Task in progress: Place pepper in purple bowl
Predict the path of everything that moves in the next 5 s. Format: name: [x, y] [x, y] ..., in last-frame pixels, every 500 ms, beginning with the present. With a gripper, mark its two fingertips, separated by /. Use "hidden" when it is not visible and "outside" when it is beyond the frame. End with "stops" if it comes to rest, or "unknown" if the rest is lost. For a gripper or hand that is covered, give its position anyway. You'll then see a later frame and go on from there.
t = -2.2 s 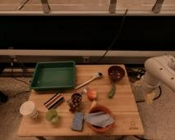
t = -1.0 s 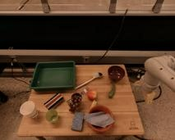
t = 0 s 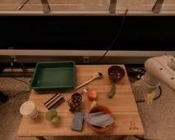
robot's right gripper: [146, 105]/[134, 88] [139, 104]/[130, 85] [131, 98]/[126, 79] [125, 92]/[121, 74] [119, 91]/[117, 73] [112, 92]/[111, 75] [108, 93]/[108, 77] [107, 98]/[106, 82] [106, 102]/[105, 88] [107, 104]/[107, 90] [110, 104]/[111, 89]

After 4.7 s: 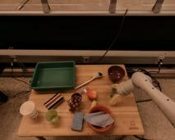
green pepper: [113, 90] [116, 90] [119, 90] stops
robot's right gripper: [109, 104]/[110, 89] [111, 104]/[113, 89] [117, 103]/[119, 88] [121, 104]/[124, 88] [118, 101]/[122, 88] [116, 100]/[122, 89] [114, 99]/[122, 89] [113, 99]/[122, 89] [113, 99]/[122, 90] [112, 101]/[123, 92] [111, 98]/[122, 90]

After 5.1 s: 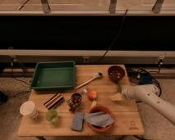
green pepper: [119, 90] [119, 90] [121, 88] [123, 85] [125, 81] [127, 79] [130, 76] [133, 72] [134, 67] [130, 64] [123, 68]
robot's right gripper: [111, 98]/[122, 90] [112, 97]/[119, 92] [119, 92]/[120, 92] [125, 89]/[126, 89] [127, 84]/[128, 83] [131, 80]/[132, 80] [135, 78]/[136, 77] [139, 74]/[139, 74] [140, 69]/[141, 69] [137, 66]/[137, 65] [128, 71]/[130, 70]

